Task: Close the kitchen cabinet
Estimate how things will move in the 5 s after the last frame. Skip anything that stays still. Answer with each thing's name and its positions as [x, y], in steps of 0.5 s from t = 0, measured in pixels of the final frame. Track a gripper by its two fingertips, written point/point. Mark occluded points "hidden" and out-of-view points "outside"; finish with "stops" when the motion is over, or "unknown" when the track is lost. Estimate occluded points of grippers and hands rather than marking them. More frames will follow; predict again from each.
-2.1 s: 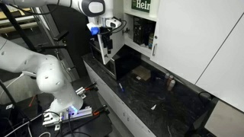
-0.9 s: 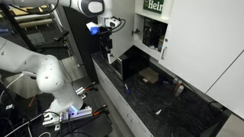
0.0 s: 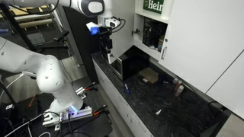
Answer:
gripper: [109, 53]/[105, 48] [109, 53]/[105, 48] [109, 52]/[105, 46] [102, 53]/[98, 47] [97, 53]/[92, 48] [95, 50]/[88, 48] [96, 46]/[89, 46] [97, 40]/[90, 42] [100, 36]/[92, 39] [106, 33]/[99, 38] [115, 31]/[109, 38]

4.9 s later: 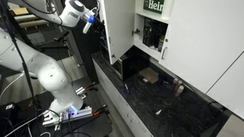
white cabinet door: [120, 26] [125, 27] [131, 28] [135, 28] [138, 28] [142, 28] [146, 27] [148, 27] stops
gripper: [112, 31]/[107, 38] [120, 32]/[115, 39] [128, 33]/[123, 40] [134, 34]/[129, 39] [138, 33]/[134, 36] [143, 33]/[139, 35] [146, 32]/[143, 34] [150, 32]/[146, 33] [152, 31]/[148, 32] [147, 34]/[143, 35] [131, 43]/[127, 41]

